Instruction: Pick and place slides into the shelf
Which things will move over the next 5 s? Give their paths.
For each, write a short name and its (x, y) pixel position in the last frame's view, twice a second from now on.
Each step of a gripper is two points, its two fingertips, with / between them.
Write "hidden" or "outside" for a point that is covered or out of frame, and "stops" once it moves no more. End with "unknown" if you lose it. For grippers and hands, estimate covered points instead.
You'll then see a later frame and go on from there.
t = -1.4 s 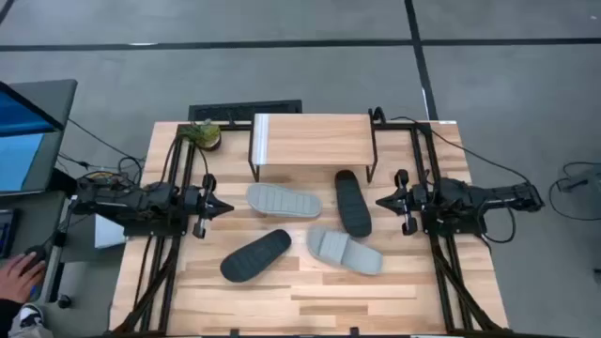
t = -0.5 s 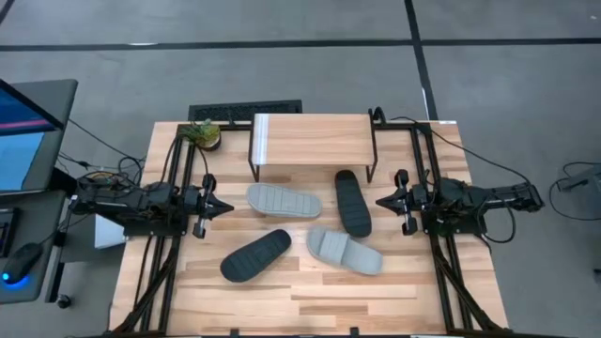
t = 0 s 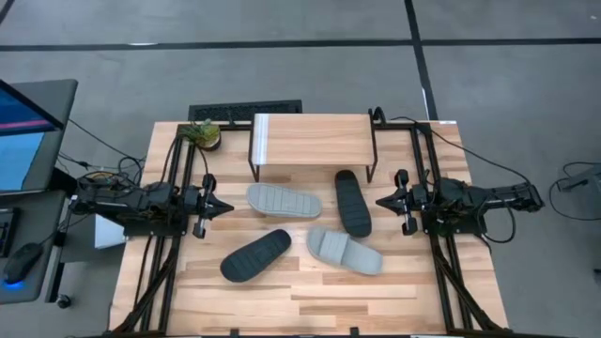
robot's left gripper: (234, 209)/(234, 209) (234, 209)/(234, 209) (234, 209)/(234, 209) (234, 198)/(234, 198) (223, 179)/(223, 179) (210, 181)/(210, 181) stops
robot's right gripper: (375, 203)/(375, 203) (375, 203)/(375, 203) (375, 203)/(375, 203) (375, 203)/(375, 203) (376, 202)/(376, 202) (378, 199)/(378, 199) (377, 202)/(377, 202) (390, 242)/(390, 242) (384, 260)/(386, 255) (382, 269)/(386, 260) (378, 266)/(385, 258)

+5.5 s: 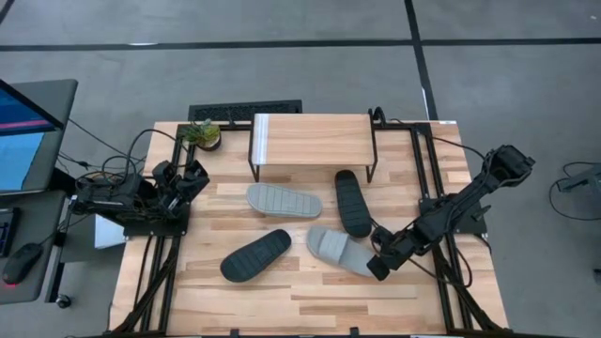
light gray slide sandal: (344, 252) (343, 258) (343, 264) (340, 245) (335, 209) (334, 179) (333, 151) (330, 143) (326, 136) (327, 134) (330, 131)
robot's left gripper: (209, 181)/(209, 181) (211, 182)/(211, 182) (213, 183)/(213, 183) (213, 183)/(213, 183) (213, 183)/(213, 183) (214, 184)/(214, 184) (218, 186)/(218, 186) (220, 187)/(220, 187) stops
robot's right gripper: (371, 269)/(378, 261) (373, 269)/(377, 264) (375, 272)/(376, 271) (376, 276)/(377, 275) (360, 238)/(361, 238) (346, 205)/(346, 204) (348, 180)/(349, 180) (344, 178)/(344, 178) (335, 171)/(335, 171) (334, 166)/(334, 167) (335, 162)/(336, 162)

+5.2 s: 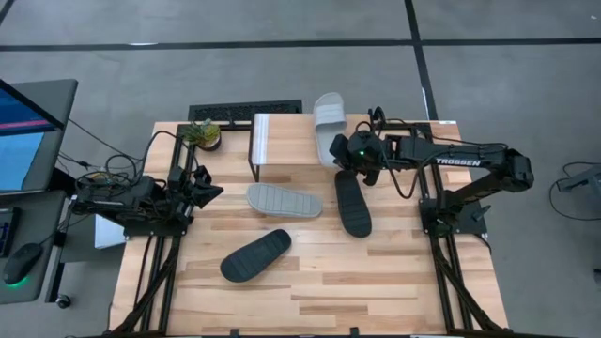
robot's left gripper: (223, 190)/(223, 190) (223, 191)/(223, 191) (223, 191)/(223, 191) (223, 192)/(223, 192) (223, 192)/(223, 192) (224, 192)/(224, 192) (224, 192)/(224, 192) (226, 193)/(226, 193) (231, 192)/(230, 192) (234, 193)/(234, 193) (241, 201)/(242, 201)
robot's right gripper: (335, 162)/(336, 163) (334, 166)/(334, 167) (324, 165)/(325, 166) (329, 167)/(330, 167) (328, 165)/(331, 168) (325, 161)/(334, 168) (328, 153)/(338, 163) (337, 158)/(343, 159) (349, 176)/(353, 163) (362, 180)/(364, 164) (366, 180)/(368, 163)

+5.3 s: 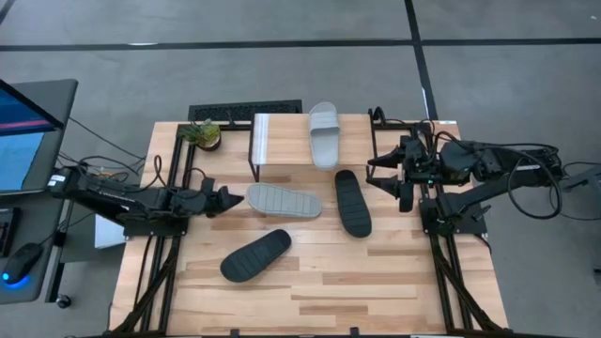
light gray slide sandal: (284, 201) (284, 201) (284, 201) (284, 201) (284, 201) (286, 202) (288, 203) (289, 199) (287, 192) (287, 181) (285, 152)
robot's left gripper: (242, 200)/(245, 198) (244, 197)/(247, 194) (243, 195)/(247, 195) (248, 198)/(252, 198) (252, 196)/(256, 196) (256, 195)/(260, 195) (260, 201)/(261, 201) (265, 205)/(265, 205) (266, 202)/(266, 203) (254, 180)/(254, 181) (245, 150)/(244, 151)

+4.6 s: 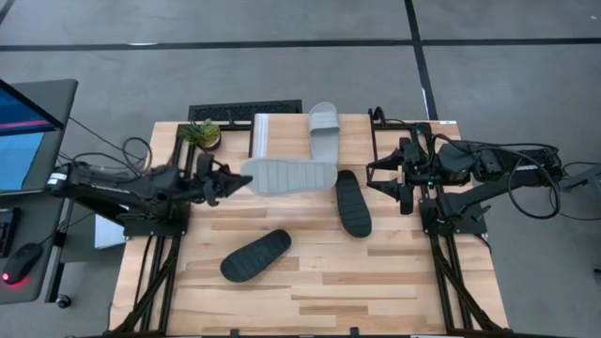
light gray slide sandal: (287, 177) (285, 146) (286, 146) (289, 162) (292, 178) (288, 187) (283, 185) stops
robot's left gripper: (252, 175)/(252, 176) (247, 150)/(247, 150) (248, 152)/(248, 153) (250, 167)/(250, 168) (249, 183)/(248, 185) (243, 187)/(243, 189) (237, 185)/(237, 187) stops
robot's right gripper: (367, 183)/(368, 166) (367, 180)/(369, 163) (367, 180)/(369, 162) (367, 180)/(369, 162) (367, 180)/(369, 163) (367, 182)/(369, 164) (353, 199)/(352, 178) (350, 203)/(348, 179) (345, 208)/(341, 184) (336, 208)/(330, 185) (328, 198)/(325, 188)

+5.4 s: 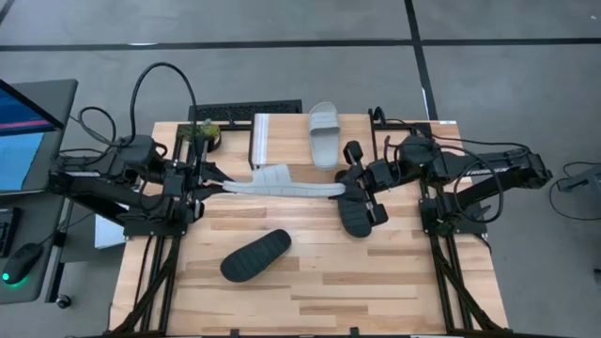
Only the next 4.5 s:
light gray slide sandal: (283, 184) (286, 180) (285, 197) (306, 172) (349, 111) (362, 106) (372, 107) (366, 116) (362, 124) (361, 126)
robot's left gripper: (237, 185)/(236, 187) (233, 159)/(232, 169) (238, 140)/(235, 141) (244, 167)/(243, 172) (244, 165)/(244, 174) (242, 155)/(244, 166) stops
robot's right gripper: (329, 199)/(327, 195) (330, 200)/(328, 195) (329, 202)/(328, 198) (344, 185)/(343, 180) (379, 125)/(381, 121) (371, 126)/(373, 123) (371, 127)/(372, 125) (368, 137)/(370, 134) (362, 144)/(363, 141) (360, 145)/(362, 142)

